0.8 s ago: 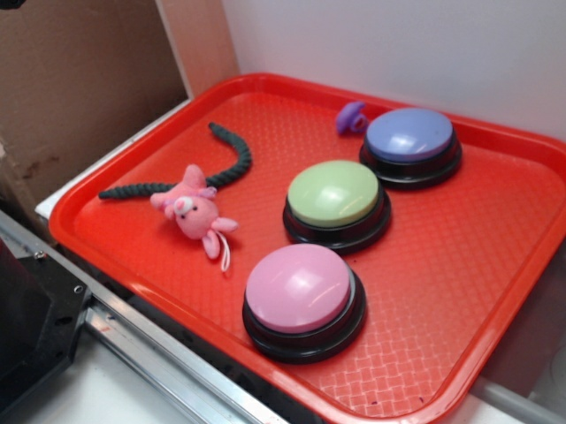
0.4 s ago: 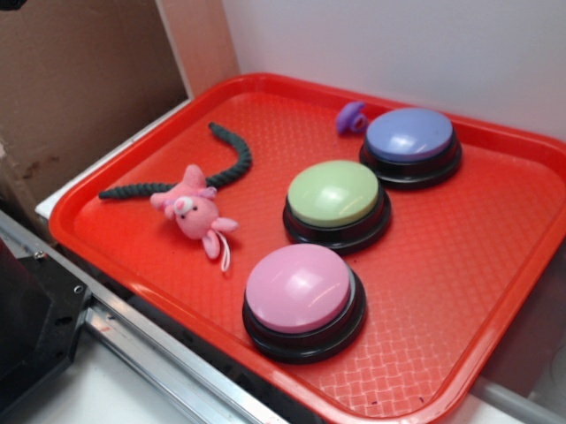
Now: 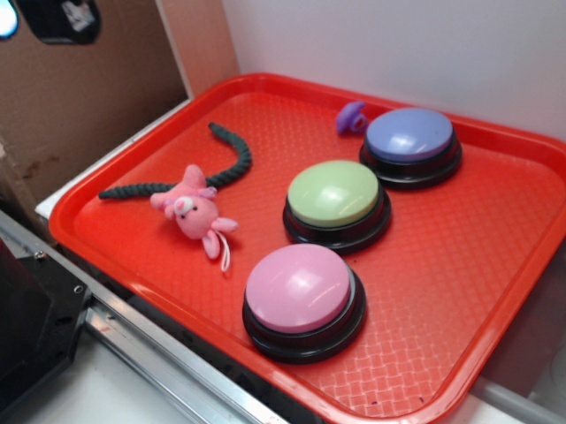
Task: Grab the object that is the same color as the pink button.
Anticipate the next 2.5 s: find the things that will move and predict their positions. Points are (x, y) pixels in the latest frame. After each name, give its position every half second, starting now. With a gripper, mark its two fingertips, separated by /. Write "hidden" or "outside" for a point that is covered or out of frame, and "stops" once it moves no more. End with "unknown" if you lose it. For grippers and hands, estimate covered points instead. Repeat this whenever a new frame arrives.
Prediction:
pink plush bunny: (195, 210) (195, 210) (195, 210) (198, 204) (182, 146) (144, 47)
black robot gripper: (11, 36)/(48, 42) (89, 139)/(147, 119) (164, 208)/(218, 184) (178, 225)/(224, 203) (163, 164)/(206, 155) (126, 66)/(168, 61)

